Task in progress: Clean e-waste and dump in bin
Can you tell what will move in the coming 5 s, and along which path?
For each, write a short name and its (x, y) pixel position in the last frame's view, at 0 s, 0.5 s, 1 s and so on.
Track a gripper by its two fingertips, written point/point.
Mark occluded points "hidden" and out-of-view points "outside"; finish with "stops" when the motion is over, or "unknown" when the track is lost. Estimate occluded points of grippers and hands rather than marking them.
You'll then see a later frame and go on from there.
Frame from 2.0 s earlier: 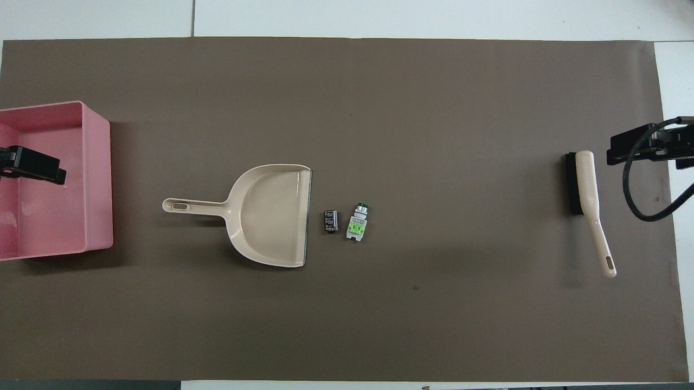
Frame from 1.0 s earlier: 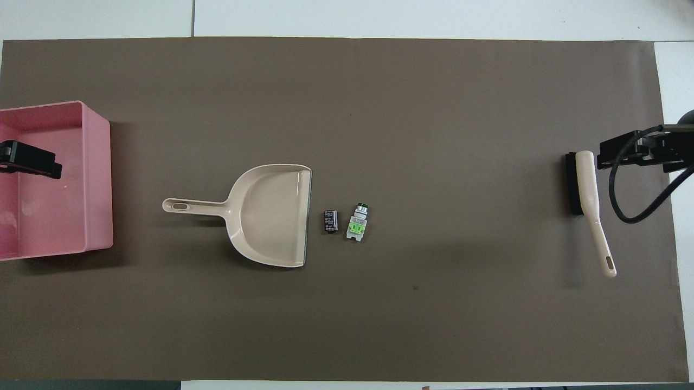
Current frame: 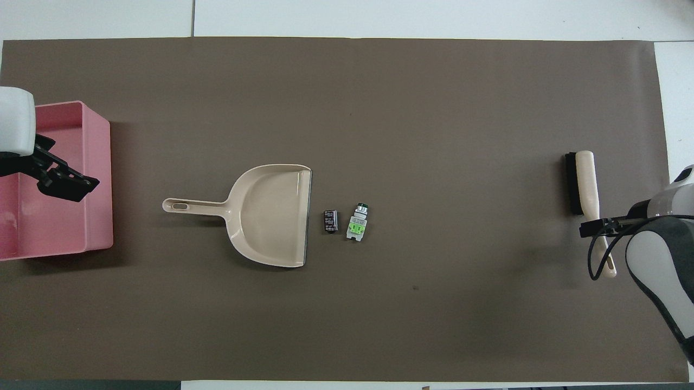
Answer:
beige hand brush: (588, 204) (588, 204) (588, 204) (587, 204) (585, 203) (528, 191) (441, 219) (418, 228) (389, 241) (342, 251) (303, 260)
black capacitor: (331, 221) (331, 221) (331, 221) (331, 221) (331, 221) (331, 221) (331, 221) (331, 221) (331, 221) (309, 220) hidden
white and green push-button switch: (358, 222) (358, 222) (358, 222) (358, 222) (358, 222) (358, 222) (358, 222) (358, 222) (357, 221) (325, 232) hidden
robot's left gripper: (87, 182)/(43, 146) (99, 204)/(83, 153) (149, 212)/(143, 165) (186, 221)/(182, 181) (211, 231)/(207, 194) (214, 226)/(210, 198) (212, 219)/(210, 206) (199, 210)/(198, 196) (214, 213)/(215, 199) (220, 218)/(221, 204) (220, 220)/(221, 206)
robot's right gripper: (626, 228)/(584, 230) (621, 239)/(581, 240) (610, 240)/(585, 241) (601, 241)/(591, 241) (603, 240)/(592, 241) (548, 231)/(535, 233) (448, 263)/(436, 264) (423, 273)/(411, 273) (410, 273)/(399, 276) (365, 287)/(354, 290) (302, 299)/(291, 301)

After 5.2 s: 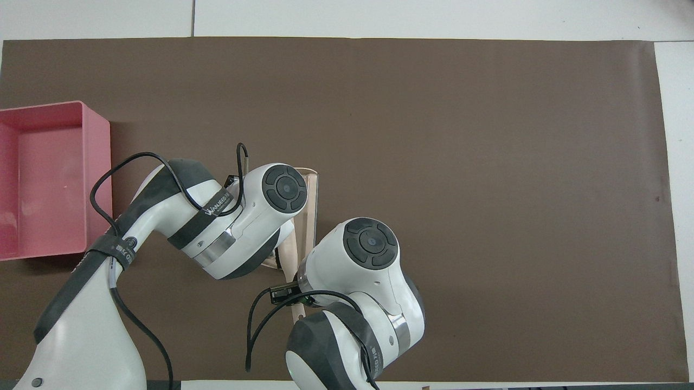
beige dustpan: (266, 217) (263, 208) (238, 199) (154, 186) (39, 180) (3, 193) (3, 199) (2, 201) (1, 204) (3, 206) (57, 201)
beige hand brush: (293, 263) (333, 253) (465, 218) (550, 206) (579, 207) (587, 213) (588, 215) stops
black capacitor: hidden (278, 201) (231, 183) (153, 170) (55, 161) hidden hidden hidden hidden hidden hidden
white and green push-button switch: hidden (268, 235) (241, 225) (161, 214) (46, 216) (0, 230) hidden hidden (69, 220) (77, 213) hidden
robot's left gripper: (220, 219)/(221, 205) (220, 212)/(220, 199) (194, 205)/(195, 190) (105, 195)/(106, 179) outside outside outside outside outside outside outside
robot's right gripper: (301, 298)/(289, 300) (341, 300)/(329, 302) (489, 260)/(475, 261) (578, 245)/(565, 246) (597, 243)/(586, 243) (608, 251)/(597, 252) (608, 251)/(597, 252) (606, 253)/(594, 254) (622, 243)/(587, 246) (652, 192)/(598, 196) outside/(636, 176)

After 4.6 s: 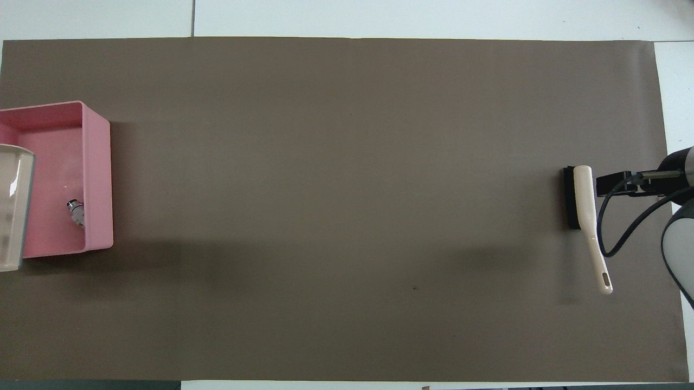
beige dustpan: (3, 206) (76, 199) (161, 204) (234, 210) (254, 217) (261, 220) stops
robot's left gripper: outside outside/(1, 180) (113, 205)/(116, 189) (185, 209)/(186, 195) (207, 214)/(209, 200) (214, 218)/(216, 200) (174, 231)/(166, 188) (112, 229)/(81, 191) (77, 211)/(25, 202) (31, 174)/outside (10, 173)/outside
robot's right gripper: (662, 188)/(603, 188) outside/(632, 175) outside/(631, 176) outside/(631, 181) outside/(631, 179) (688, 180)/(623, 176) (689, 179)/(623, 175) (679, 174)/(613, 171) stops

